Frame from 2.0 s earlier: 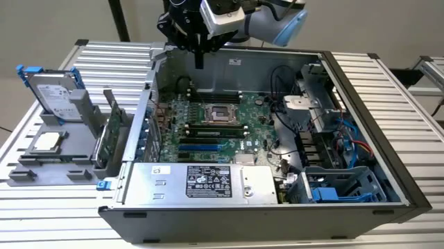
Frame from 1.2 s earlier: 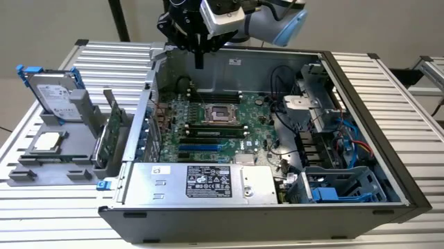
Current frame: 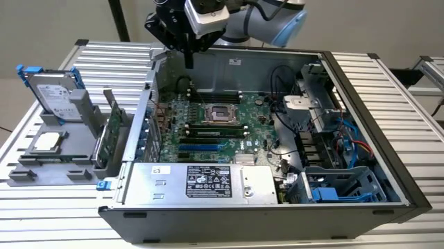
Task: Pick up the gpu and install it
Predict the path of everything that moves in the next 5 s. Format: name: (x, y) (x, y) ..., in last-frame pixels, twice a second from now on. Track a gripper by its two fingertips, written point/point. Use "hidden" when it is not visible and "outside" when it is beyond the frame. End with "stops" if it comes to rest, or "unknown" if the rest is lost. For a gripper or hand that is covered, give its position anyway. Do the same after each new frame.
gripper: (189, 65)/(189, 65) (185, 65)/(185, 65) (181, 65)/(181, 65) (178, 64)/(178, 64) (174, 64)/(174, 64) (171, 64)/(171, 64) (167, 64)/(167, 64) (164, 64)/(164, 64) (161, 64)/(161, 64) (157, 64)/(157, 64) (154, 64)/(154, 64)

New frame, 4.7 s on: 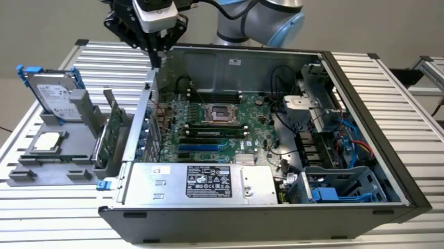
gripper: (156, 64)/(156, 64) (153, 64)/(153, 64) (150, 64)/(150, 64) (148, 64)/(148, 64) (144, 64)/(144, 64) (141, 65)/(141, 65) (137, 66)/(137, 66) (133, 67)/(133, 67) (128, 68)/(128, 68) (124, 70)/(124, 70) (120, 71)/(120, 71)

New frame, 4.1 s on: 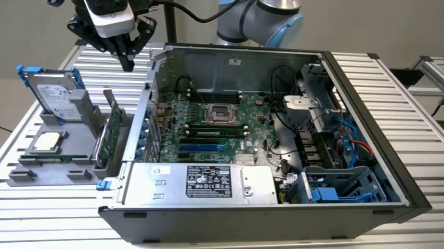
gripper: (127, 68)/(127, 68) (123, 70)/(123, 70) (120, 72)/(120, 72) (116, 73)/(116, 73) (112, 75)/(112, 75) (108, 76)/(108, 76) (104, 78)/(104, 78) (98, 80)/(98, 80) (93, 81)/(93, 81) (88, 82)/(88, 82) (83, 83)/(83, 83)

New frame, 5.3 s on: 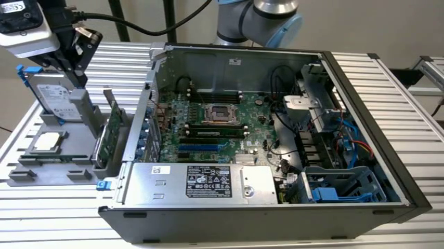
gripper: (80, 84)/(80, 84) (76, 84)/(76, 84) (75, 84)/(75, 84) (74, 84)/(74, 84) (74, 84)/(74, 84) (98, 79)/(43, 77) (98, 79)/(43, 77) (98, 79)/(43, 77) (98, 80)/(43, 78) stops

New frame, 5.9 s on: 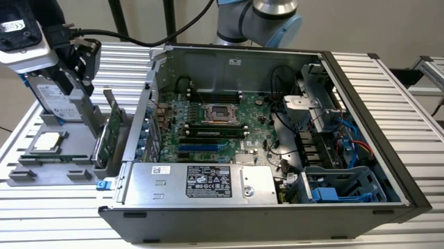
gripper: (102, 88)/(48, 86) (103, 91)/(50, 89) (104, 93)/(51, 91) (105, 95)/(53, 93) (105, 97)/(54, 95) (106, 99)/(55, 97) (107, 101)/(56, 99) (107, 102)/(57, 100) (108, 104)/(58, 102) stops

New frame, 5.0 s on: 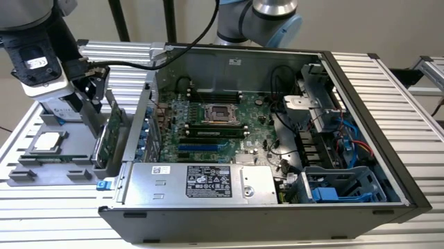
gripper: (109, 107)/(59, 105) (110, 109)/(61, 107) (111, 112)/(62, 110) (112, 114)/(64, 112) (112, 116)/(65, 114) (113, 118)/(66, 116) (114, 120)/(67, 118) (114, 122)/(68, 120) (115, 124)/(69, 122) (115, 126)/(70, 124) (116, 128)/(71, 126)

